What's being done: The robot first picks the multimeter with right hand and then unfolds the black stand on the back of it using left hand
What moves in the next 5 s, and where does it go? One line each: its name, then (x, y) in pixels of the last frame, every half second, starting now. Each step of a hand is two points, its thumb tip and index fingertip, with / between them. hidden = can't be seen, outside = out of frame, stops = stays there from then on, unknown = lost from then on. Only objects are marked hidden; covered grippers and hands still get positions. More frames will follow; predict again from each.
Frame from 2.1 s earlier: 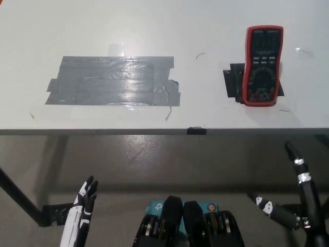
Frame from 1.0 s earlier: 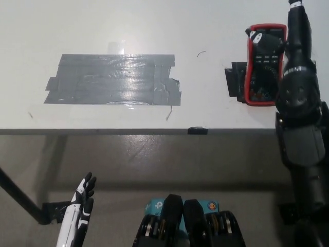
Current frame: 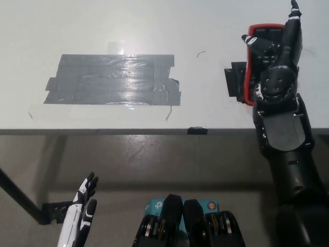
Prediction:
red and black multimeter: (265, 65) (265, 65) (265, 65) (264, 65) (265, 65) (267, 65) (266, 65) (265, 65) (261, 62) (262, 70) (268, 96)
left hand: (94, 201)/(93, 173) (96, 201)/(94, 173) (96, 202)/(95, 173) (96, 202)/(96, 172) (96, 202)/(96, 172) (96, 201)/(95, 171) (96, 200)/(95, 170) (96, 198)/(96, 168) (96, 198)/(96, 168) (97, 197)/(96, 166) (101, 183)/(102, 143)
right hand: (243, 37)/(293, 1) (242, 41)/(291, 6) (246, 46)/(292, 10) (242, 43)/(288, 7) (239, 43)/(285, 9) (245, 45)/(289, 15) (247, 46)/(290, 22) (253, 41)/(294, 31) (263, 34)/(295, 40) (277, 43)/(295, 55) (289, 72)/(297, 79)

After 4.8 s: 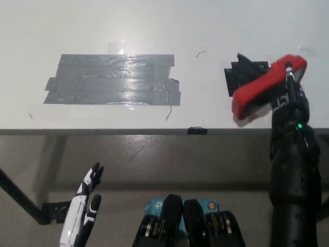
red and black multimeter: (268, 86) (267, 109) (249, 87) (241, 84) (242, 92) (244, 94) (242, 96) (243, 98) (250, 101) (257, 100) (270, 89)
left hand: (98, 196)/(98, 164) (105, 165)/(107, 111) (113, 145)/(121, 63) (96, 168)/(113, 30) (57, 237)/(82, 28) (83, 246)/(130, 33) (119, 238)/(170, 34) (145, 243)/(179, 42) (159, 246)/(178, 53) (155, 246)/(166, 66) (151, 246)/(167, 83)
right hand: (288, 63)/(298, 69) (289, 85)/(294, 93) (280, 52)/(260, 31) (279, 44)/(238, 3) (283, 51)/(232, 1) (285, 52)/(234, 2) (282, 55)/(232, 5) (285, 56)/(234, 5) (296, 60)/(241, 2) (305, 60)/(249, 0) (323, 48)/(265, 0)

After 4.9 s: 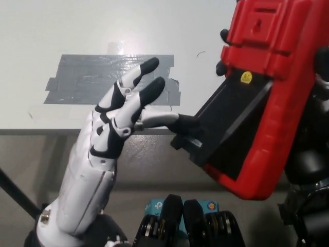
red and black multimeter: (268, 91) (280, 81) (291, 70) (295, 58) (292, 57) (291, 58) (283, 65) (273, 74) (265, 78) (265, 77) (298, 60)
left hand: (147, 246)/(161, 80) (168, 246)/(189, 92) (190, 246)/(215, 110) (212, 246)/(235, 147) (209, 246)/(228, 149) (187, 246)/(203, 147) (192, 246)/(210, 140) (200, 246)/(218, 134) (194, 246)/(199, 126) (172, 246)/(185, 125) (142, 246)/(141, 126)
right hand: (322, 50)/(262, 0) (326, 40)/(278, 0) (328, 29)/(292, 0) (328, 20)/(299, 0) (328, 20)/(298, 0) (328, 22)/(298, 0) (328, 26)/(289, 0) (328, 32)/(278, 0) (327, 37)/(270, 0) (328, 39)/(270, 0) (328, 20)/(306, 0)

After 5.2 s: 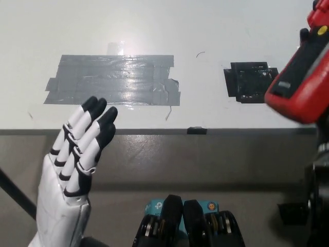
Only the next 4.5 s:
red and black multimeter: (319, 49) (293, 45) (259, 85) (263, 75) (250, 54) (231, 77) (224, 85) stops
left hand: (131, 246)/(112, 127) (136, 246)/(114, 134) (150, 246)/(127, 141) (157, 246)/(138, 151) (156, 246)/(137, 152) (153, 246)/(133, 150) (153, 246)/(131, 148) (160, 244)/(134, 135) (156, 205)/(138, 108) (140, 177)/(126, 107)
right hand: (328, 8)/(328, 0) (308, 14)/(316, 18) (248, 62)/(277, 59) (241, 51)/(276, 34) (226, 37)/(259, 11) (206, 75)/(225, 42) (200, 83)/(211, 48) (197, 30)/(218, 0) (210, 15)/(252, 0) (208, 132)/(233, 61)

